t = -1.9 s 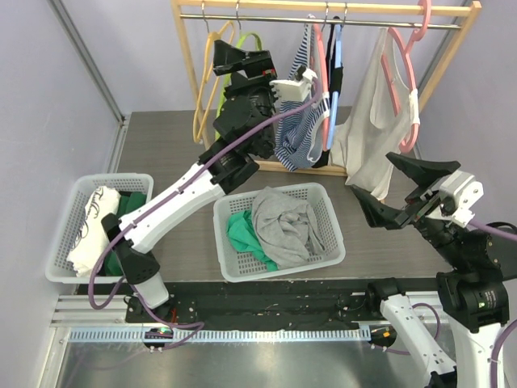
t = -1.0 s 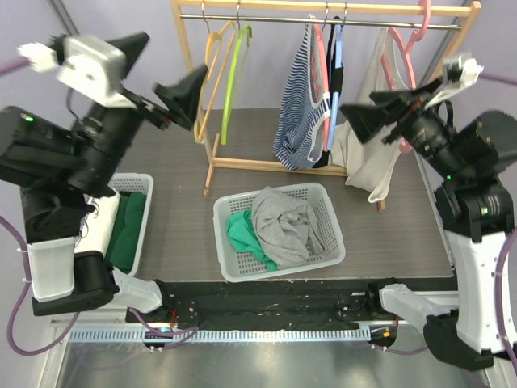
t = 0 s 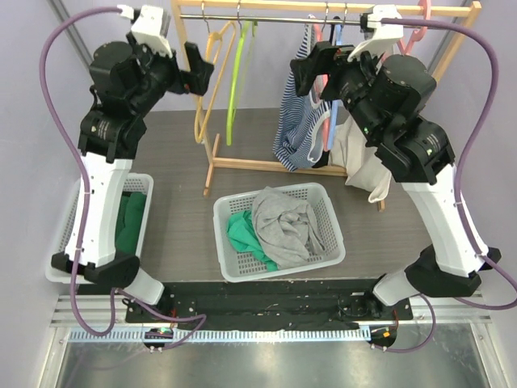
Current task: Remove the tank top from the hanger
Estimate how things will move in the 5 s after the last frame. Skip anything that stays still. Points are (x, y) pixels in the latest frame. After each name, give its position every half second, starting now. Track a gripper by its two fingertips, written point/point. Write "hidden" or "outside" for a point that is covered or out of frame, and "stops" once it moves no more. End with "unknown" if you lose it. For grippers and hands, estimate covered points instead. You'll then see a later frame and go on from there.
blue and white striped tank top: (300, 117) (300, 117) (298, 117) (299, 117) (300, 116) (301, 111) (292, 103) (286, 103) (297, 125) (304, 140) (315, 145)
pink hanger with wavy bar: (322, 79) (322, 79) (320, 79) (323, 79) (326, 78) (329, 76) (312, 66) (310, 66) (310, 95) (329, 110) (365, 106)
light blue hanger: (335, 79) (335, 79) (340, 79) (347, 74) (347, 73) (345, 73) (339, 66) (339, 66) (342, 73) hidden hidden
lime green hanger: (238, 77) (239, 77) (242, 77) (241, 77) (239, 77) (243, 77) (238, 77) (242, 77) (243, 80) (237, 81) (228, 81)
robot's left gripper: (179, 56)/(215, 65) (148, 65)/(185, 74) (152, 69)/(189, 77) (148, 58)/(186, 68) (144, 61)/(183, 69) (151, 71)/(188, 79) (152, 73)/(189, 81) (153, 76)/(189, 85) (153, 76)/(190, 85) (155, 74)/(191, 82) (155, 71)/(191, 80)
robot's right gripper: (294, 62)/(334, 57) (293, 83)/(331, 78) (294, 88)/(332, 84) (316, 93)/(349, 92) (323, 106)/(329, 106) (326, 105)/(331, 104) (312, 97)/(317, 95) (310, 96)/(314, 94) (326, 129)/(330, 127) (327, 157)/(330, 155) (402, 170)/(405, 164)

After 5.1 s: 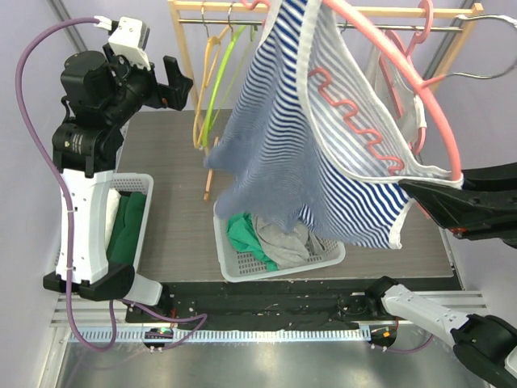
blue and white striped tank top: (317, 145) (285, 166) (290, 168) (275, 210) (272, 214) (269, 215) (269, 217) (269, 211) (268, 201) stops
pink hanger with wavy bar: (372, 105) (314, 102) (297, 124) (280, 180) (275, 185) (268, 185) (264, 185) (259, 181) (260, 164) stops
lime green hanger: (226, 81) (229, 79) (230, 77) (233, 79) (235, 81) stops
robot's left gripper: (155, 71)/(191, 80) (156, 71)/(192, 81) (154, 71)/(191, 81) (175, 96)/(202, 130) (213, 142)/(221, 176) (219, 160)/(221, 182) (224, 171)/(224, 172) (221, 167)/(221, 169) (220, 150)/(221, 153) stops
robot's right gripper: (398, 172)/(401, 165) (354, 158)/(356, 154) (339, 178)/(341, 173) (321, 209)/(322, 205) (318, 210)/(318, 206) (310, 209)/(310, 205) (311, 207)/(311, 202) (317, 197)/(330, 175) (340, 192)/(350, 180) (317, 182)/(327, 171) (316, 176)/(329, 164)

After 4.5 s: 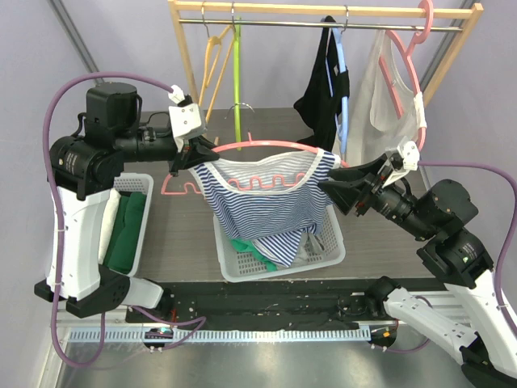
blue and white striped tank top: (267, 202) (267, 202) (266, 202) (265, 202) (264, 201) (265, 204) (265, 207) (264, 209) (257, 218) (258, 224) (258, 224)
pink hanger with wavy bar: (258, 165) (258, 165) (257, 165) (256, 165) (255, 167) (257, 166) (259, 164) (261, 163) (263, 159) (274, 178) (276, 188)
robot's left gripper: (219, 153)/(219, 155) (217, 153)/(218, 156) (217, 153)/(217, 155) (216, 153)/(216, 155) (216, 154)/(216, 156) (217, 154)/(217, 157) (218, 153)/(218, 156) (217, 150)/(218, 153) (226, 146)/(226, 149) (241, 159)/(241, 162) (244, 158)/(243, 161)
robot's right gripper: (318, 181)/(327, 171) (318, 176)/(332, 164) (326, 177)/(340, 165) (317, 173)/(325, 167) (316, 166)/(316, 166) (362, 163)/(362, 163) (374, 169)/(374, 169) (364, 185)/(366, 185) (373, 200)/(393, 186) (323, 186)/(335, 172) (325, 193)/(328, 189)

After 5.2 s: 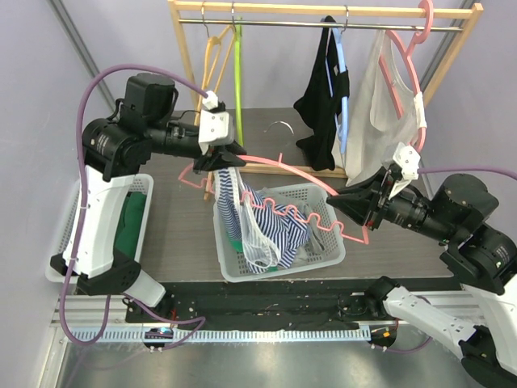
blue and white striped tank top: (258, 226) (259, 226) (261, 221) (262, 220) (262, 220) (262, 220) (262, 219) (260, 212) (260, 218) (260, 233) (263, 241)
pink hanger with wavy bar: (276, 189) (295, 200) (307, 197) (309, 196) (310, 195) (312, 196) (313, 198) (337, 197) (365, 179) (350, 141) (351, 125)
robot's left gripper: (246, 154)/(246, 163) (224, 99)/(241, 131) (209, 154)/(226, 179) (232, 155)/(247, 175) (237, 153)/(248, 169) (237, 152)/(247, 167) (249, 158)/(250, 159) (229, 127)/(229, 127) (235, 147)/(235, 147) (264, 198)/(264, 199) (261, 206)/(265, 218)
robot's right gripper: (328, 196)/(330, 192) (343, 205)/(346, 201) (351, 197)/(354, 193) (351, 197)/(355, 193) (352, 197)/(355, 193) (355, 198)/(358, 194) (357, 200)/(360, 196) (376, 207)/(379, 203) (431, 210)/(436, 206) (371, 135)/(376, 133) (383, 125)/(389, 123)

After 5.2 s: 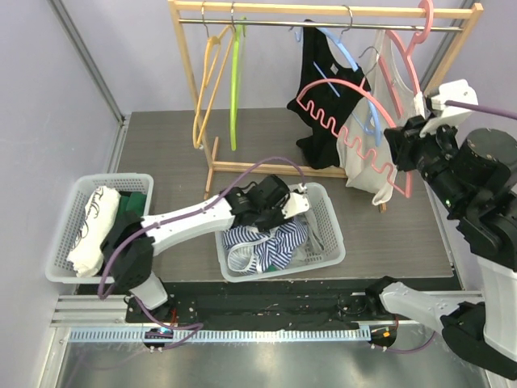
pink hanger with wavy bar: (355, 124) (334, 131) (304, 128) (266, 120) (281, 99) (289, 83) (282, 76) (274, 72) (268, 74) (263, 68) (260, 79)
lime green hanger: (236, 81) (236, 81) (230, 80) (221, 79) (233, 77) (228, 77) (234, 77) (238, 78) (239, 79) stops
robot's left gripper: (267, 211)/(271, 223) (275, 203)/(282, 231) (272, 171)/(284, 205) (242, 133)/(262, 175) (208, 105)/(239, 145) (192, 92)/(229, 130) (188, 103)/(224, 139) (181, 108)/(217, 144) (186, 112)/(221, 146) (206, 109)/(239, 142) (212, 107)/(244, 140)
robot's right gripper: (390, 130)/(396, 129) (378, 147)/(383, 145) (346, 121)/(350, 119) (291, 118)/(296, 115) (305, 108)/(311, 104) (302, 91)/(307, 88) (296, 74)/(302, 71) (290, 69)/(295, 66) (282, 77)/(287, 74) (268, 96)/(290, 83) (366, 76)/(398, 70)

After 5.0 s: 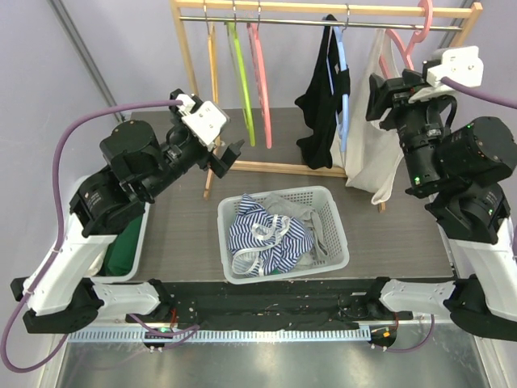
black tank top: (323, 98) (323, 98) (322, 97) (321, 97) (322, 95) (326, 94) (326, 100) (332, 116) (328, 139) (313, 170) (298, 201)
light blue hanger: (340, 81) (340, 81) (339, 79) (337, 77) (339, 76) (346, 77) (349, 84) (375, 95) (377, 114) (348, 141) (320, 169)
robot's left gripper: (212, 107)/(244, 140) (213, 107)/(245, 141) (211, 108)/(243, 142) (212, 109)/(244, 142) (213, 109)/(244, 143) (211, 109)/(243, 143) (211, 109)/(242, 143) (213, 110)/(244, 144) (213, 110)/(244, 144) (213, 110)/(243, 145) (209, 114)/(238, 154)
robot's right gripper: (366, 76)/(398, 70) (326, 85)/(356, 77) (336, 80)/(355, 77) (340, 82)/(346, 81) (341, 79)/(347, 78) (352, 76)/(358, 75) (350, 91)/(356, 90) (378, 119)/(384, 115) (433, 126)/(440, 119) (409, 140)/(415, 133) (346, 170)/(349, 164)

